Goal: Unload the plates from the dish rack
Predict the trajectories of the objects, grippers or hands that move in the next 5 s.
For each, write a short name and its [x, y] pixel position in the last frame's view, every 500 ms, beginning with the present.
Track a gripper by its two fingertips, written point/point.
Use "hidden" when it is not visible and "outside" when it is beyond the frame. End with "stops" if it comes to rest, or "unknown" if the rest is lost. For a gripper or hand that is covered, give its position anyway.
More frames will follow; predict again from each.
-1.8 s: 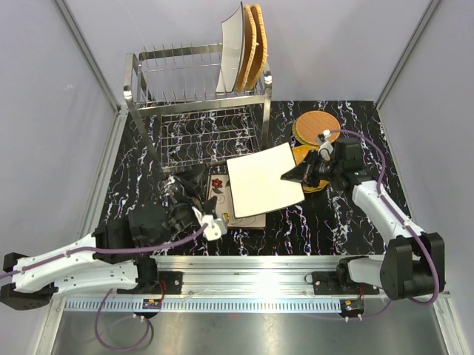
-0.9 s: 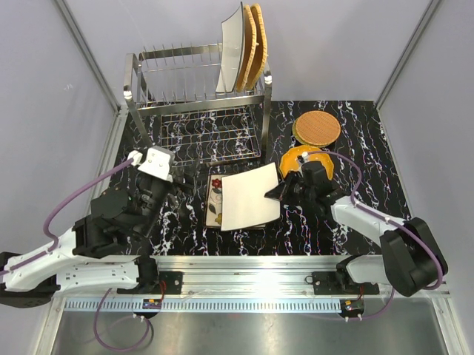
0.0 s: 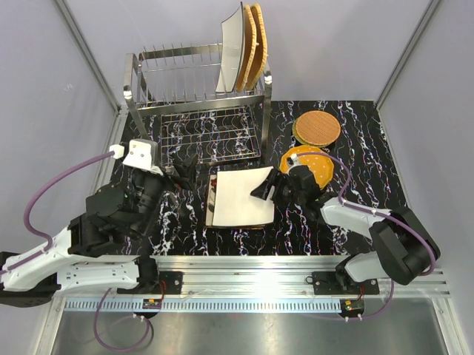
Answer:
white square plate with dark rim: [232, 50] [232, 50] [232, 50] [232, 50] [232, 50] [232, 50] [232, 49] [232, 48] [232, 47] [232, 44] [231, 35]
robot's left gripper: [162, 147]/[196, 154] [165, 149]/[199, 157] [166, 152]/[200, 159] [172, 149]/[206, 156] [186, 85]/[222, 85] [214, 64]/[236, 61] [223, 69]/[240, 69] [228, 67]/[243, 69] [237, 64]/[237, 64] [238, 60]/[238, 60] [239, 47]/[239, 47]
robot's right gripper: [252, 193]/[265, 199] [255, 203]/[273, 204] [253, 206]/[271, 203] [249, 209]/[267, 202] [255, 207]/[269, 190] [277, 180]/[291, 162] [280, 179]/[294, 163] stops

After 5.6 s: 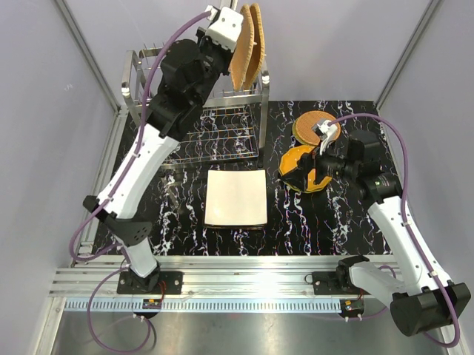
white square plate with dark rim: [227, 26] [231, 41] [255, 122] [257, 146] [260, 152] [262, 154] [260, 164] [254, 177] [245, 189] [241, 192] [240, 193]
robot's left gripper: [227, 35]/[228, 35] [217, 70]/[217, 71] [229, 141]/[229, 141] [235, 167]/[235, 167] [243, 171]/[243, 172] [248, 174]/[248, 174] [230, 164]/[242, 192] [205, 168]/[226, 198] [188, 164]/[215, 189] [181, 165]/[210, 184] [177, 167]/[207, 184]
robot's right gripper: [282, 176]/[297, 162] [288, 143]/[306, 132] [319, 102]/[332, 109] [316, 114]/[323, 124] [294, 134]/[300, 147] [283, 150]/[284, 151] [279, 160]/[279, 161] [275, 168]/[275, 168] [260, 188]/[261, 189] [258, 188]/[258, 188] [250, 181]/[253, 183]

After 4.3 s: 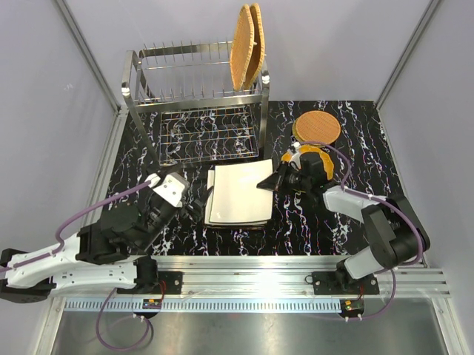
robot's left gripper: [184, 165]/[213, 186] [179, 167]/[208, 185] [175, 167]/[205, 184] [176, 167]/[206, 183] [170, 169]/[201, 181] [161, 174]/[190, 179] [154, 158]/[185, 159] [169, 140]/[200, 141] [180, 130]/[209, 132] [171, 142]/[198, 144] [164, 147]/[192, 148]
robot's right gripper: [259, 186]/[260, 186] [253, 184]/[254, 185] [249, 187]/[258, 191] [251, 189]/[267, 187] [261, 196]/[277, 188] [258, 147]/[273, 128] [253, 98]/[274, 82] [255, 57]/[281, 52] [259, 51]/[281, 48] [255, 61]/[271, 58] [256, 60]/[262, 59]

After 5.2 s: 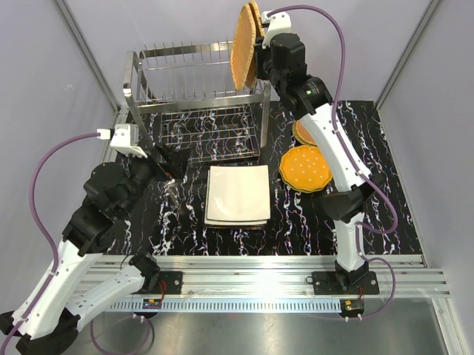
rectangular wicker plate: [254, 44] [255, 37] [250, 35] [257, 28] [264, 21] [336, 17] [387, 124] [369, 171] [357, 191] [350, 203] [350, 206]
rectangular wicker plate: [243, 47] [240, 47] [226, 57] stops
robot's left gripper: [162, 148]/[190, 148] [160, 149]/[187, 149] [159, 149]/[186, 149] [159, 149]/[186, 149] [166, 147]/[193, 147] [169, 139]/[196, 140] [169, 138]/[196, 140] [172, 133]/[200, 136] [174, 128]/[202, 131] [185, 108]/[212, 107] [203, 69]/[227, 55]
robot's right gripper: [257, 59]/[262, 57] [261, 45]/[265, 44] [263, 36]/[266, 35] [266, 27]/[269, 26] [274, 15]/[277, 15] [371, 2]/[375, 2] [412, 115]/[415, 116] [389, 166]/[391, 167] [380, 187]/[382, 187] [371, 203]/[382, 210] [375, 203]/[397, 208]

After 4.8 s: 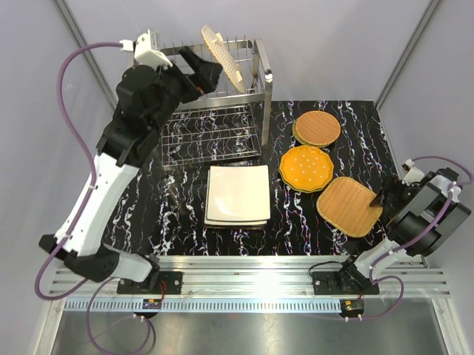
rectangular wicker plate: [224, 59] [224, 59] [224, 57] [223, 53] [206, 23] [268, 54] [293, 125] [305, 166] [303, 179] [321, 181] [344, 187]
robot's left gripper: [194, 76]/[220, 65] [211, 69]/[230, 57] [230, 60]/[231, 59] [228, 56]/[229, 55] [214, 24]/[215, 23] [257, 71]/[259, 72] [289, 162]/[288, 163] [295, 178]/[294, 179] [293, 189]/[292, 190] [281, 167]/[279, 191] [239, 155]/[252, 181]
robot's right gripper: [372, 205]/[391, 213] [378, 191]/[401, 193] [382, 165]/[404, 166] [382, 157]/[403, 158] [383, 147]/[404, 147] [378, 99]/[392, 101] [374, 89]/[374, 100] [322, 143]/[329, 147] [318, 159]/[318, 159] [341, 162]/[342, 162] [373, 180]/[374, 181]

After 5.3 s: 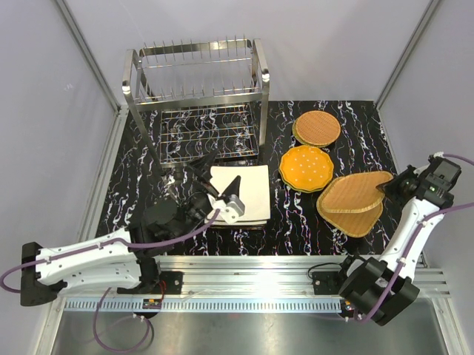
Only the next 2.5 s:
rectangular wicker plate: [356, 192] [354, 197] [354, 203] [356, 206] stops
robot's left gripper: [219, 152]/[240, 176] [196, 149]/[223, 171] [191, 151]/[219, 172] [190, 153]/[220, 172] [157, 140]/[188, 139] [133, 170]/[160, 160]
robot's right gripper: [380, 188]/[381, 189] [378, 193]/[379, 195] [371, 188]/[387, 208] [373, 186]/[392, 204] [385, 166]/[414, 174] [404, 151]/[436, 161]

